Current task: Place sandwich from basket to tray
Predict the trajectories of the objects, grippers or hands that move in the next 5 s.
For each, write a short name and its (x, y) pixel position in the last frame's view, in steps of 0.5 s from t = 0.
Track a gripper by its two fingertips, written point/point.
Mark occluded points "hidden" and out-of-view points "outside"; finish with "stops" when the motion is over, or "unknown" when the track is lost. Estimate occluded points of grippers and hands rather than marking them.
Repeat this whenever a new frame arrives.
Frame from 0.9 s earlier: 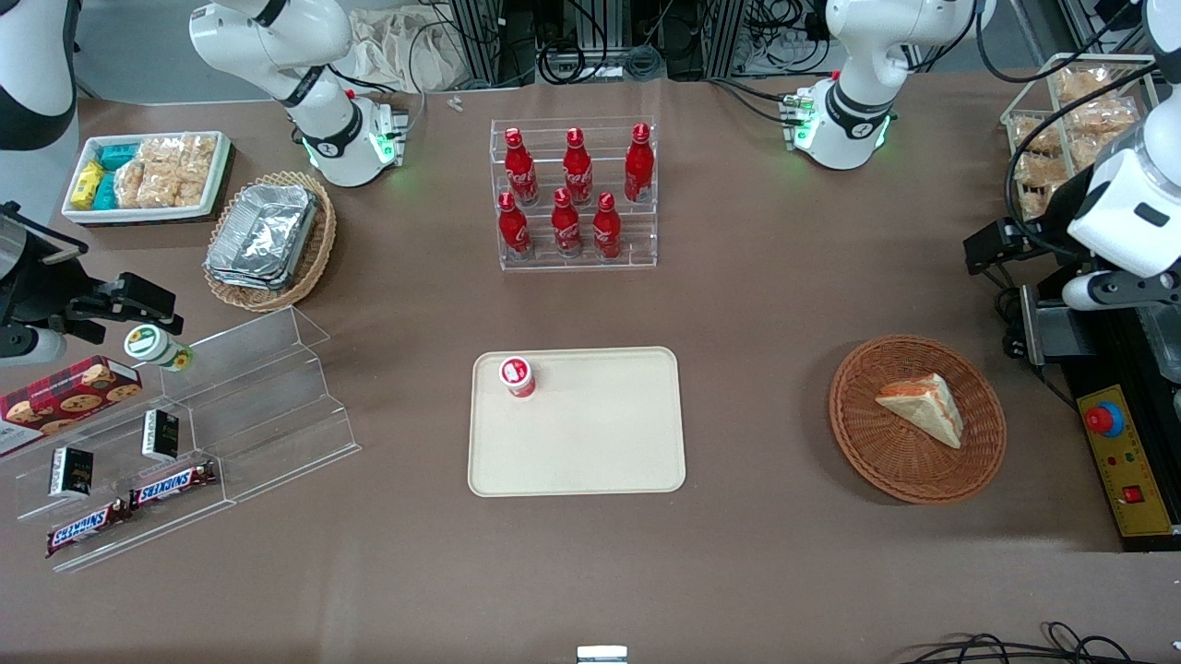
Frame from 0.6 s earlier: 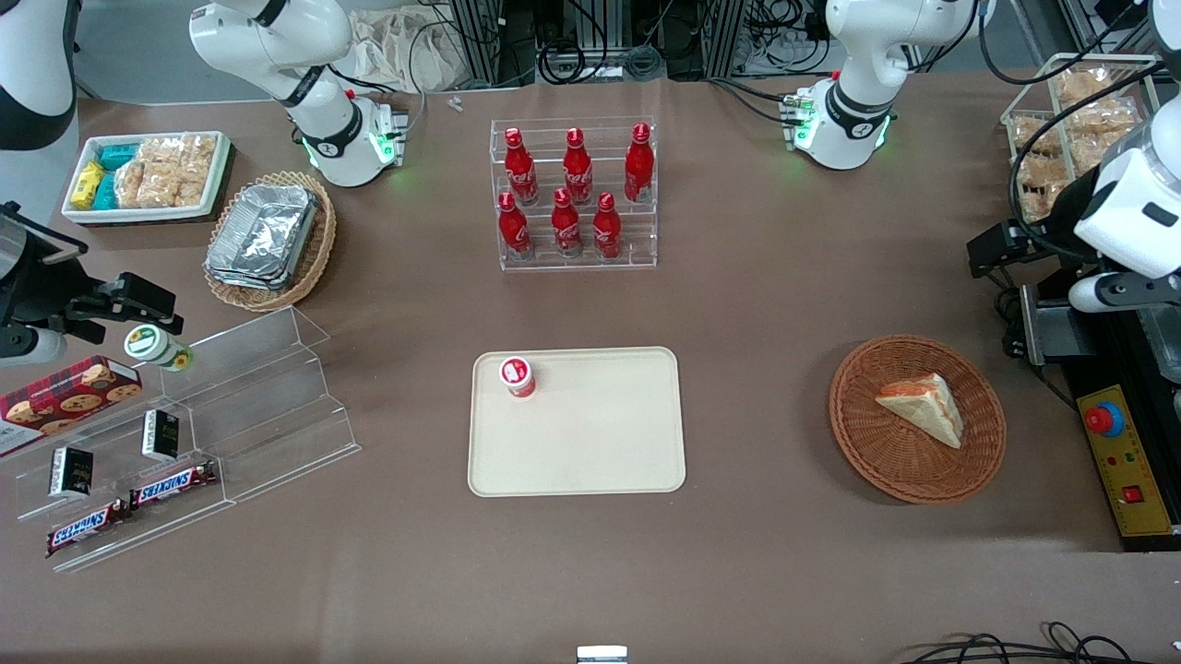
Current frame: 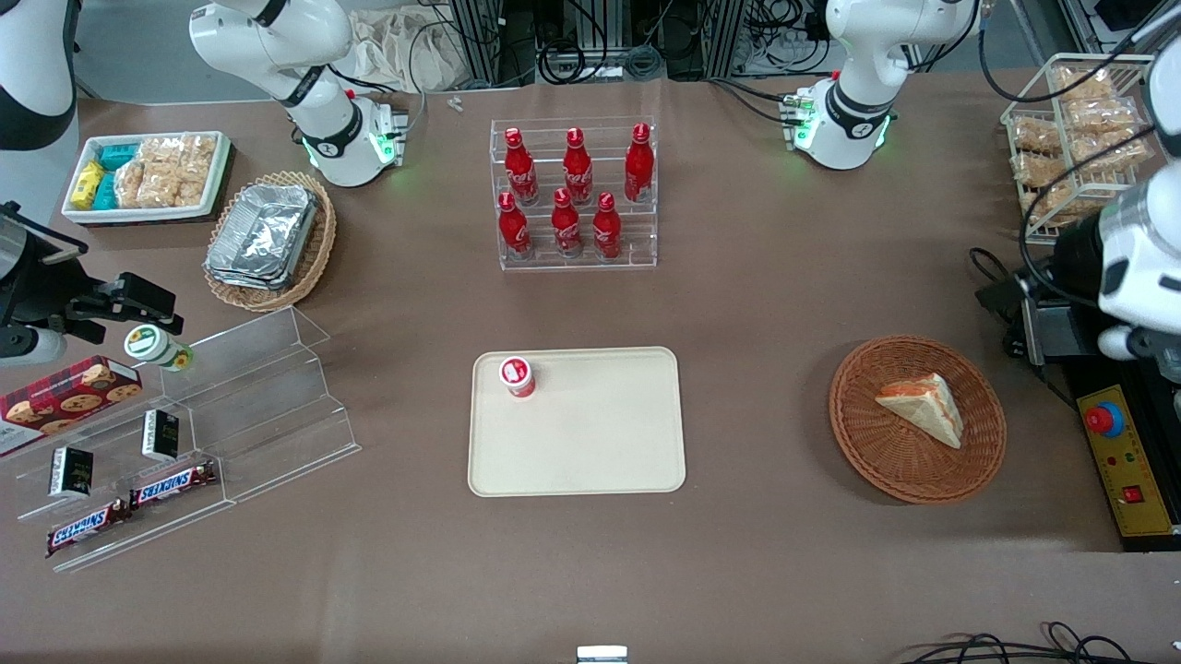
triangular sandwich: (924, 406) (924, 406) (924, 406) (931, 403) (944, 375) (862, 356) (734, 382) (666, 406) (662, 419) stops
gripper: (983, 305)/(1047, 275) (964, 385)/(995, 340) (928, 412)/(951, 369) (919, 410)/(932, 386) (951, 384)/(960, 372) (844, 350)/(857, 346) (692, 359)/(705, 358) (654, 395)/(664, 395) (643, 412)/(676, 413) (695, 385)/(757, 384) (789, 339)/(857, 341)

